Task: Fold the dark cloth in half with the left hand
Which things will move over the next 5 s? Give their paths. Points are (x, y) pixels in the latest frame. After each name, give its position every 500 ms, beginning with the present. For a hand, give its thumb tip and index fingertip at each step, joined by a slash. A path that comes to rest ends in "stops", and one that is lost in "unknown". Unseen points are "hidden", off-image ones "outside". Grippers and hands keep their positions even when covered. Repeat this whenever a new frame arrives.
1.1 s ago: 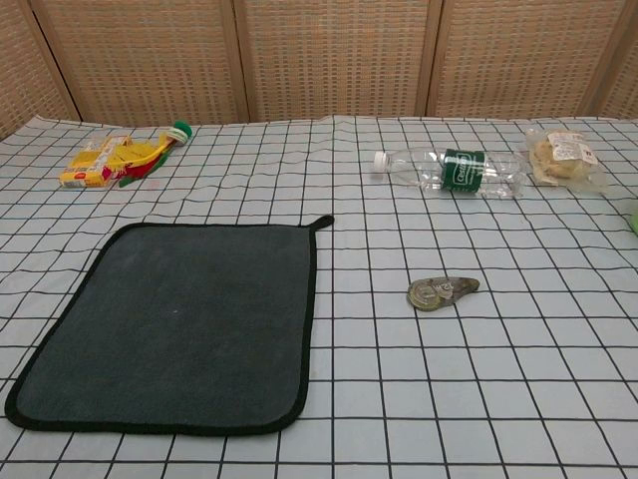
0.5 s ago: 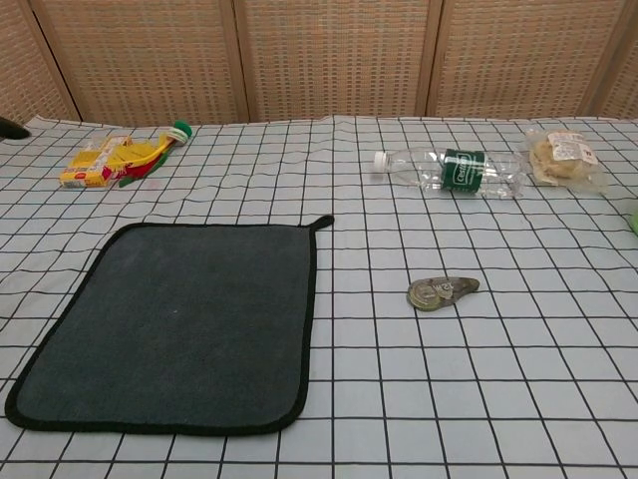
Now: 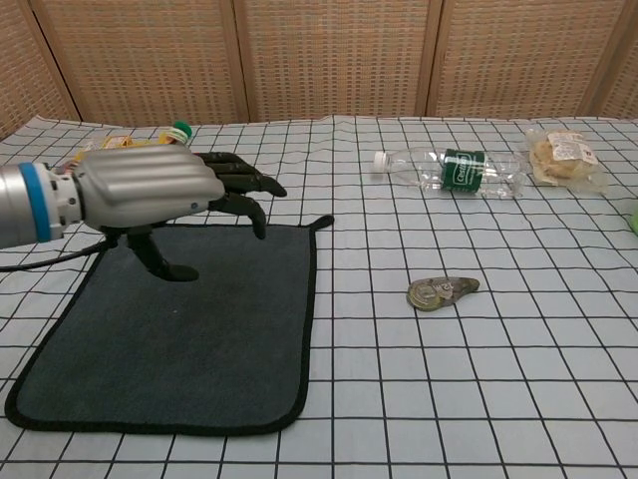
dark grey cloth with yellow underside: (179, 325) (179, 325) (179, 325) (179, 325) (179, 325) (178, 325) (167, 324) (148, 319) (133, 315) (122, 314) (116, 316)
silver robot hand with black fingers: (196, 274)/(261, 237) (264, 301)/(312, 284) (290, 308)/(330, 300) (302, 314)/(333, 309) (297, 314)/(316, 310) (289, 314)/(300, 310) (258, 297)/(269, 291) (187, 292)/(200, 283) (121, 304)/(132, 296) (83, 312)/(95, 303) (65, 314)/(76, 305)

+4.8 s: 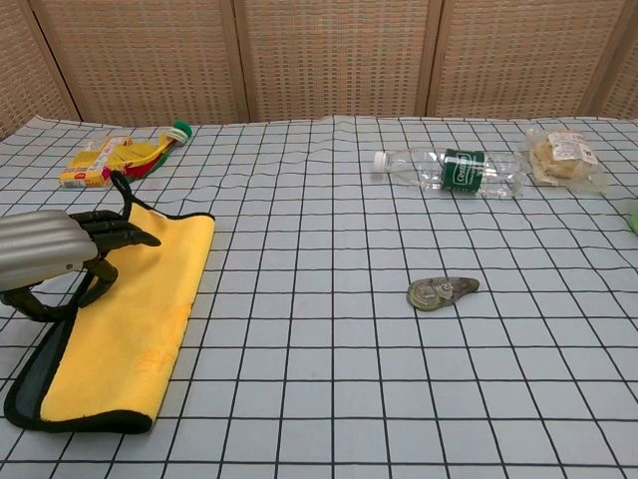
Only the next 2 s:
silver robot hand with black fingers: (69, 313)/(81, 304) (58, 314)/(70, 305) (50, 311)/(62, 303) (49, 309)/(67, 292) (47, 301)/(90, 244)

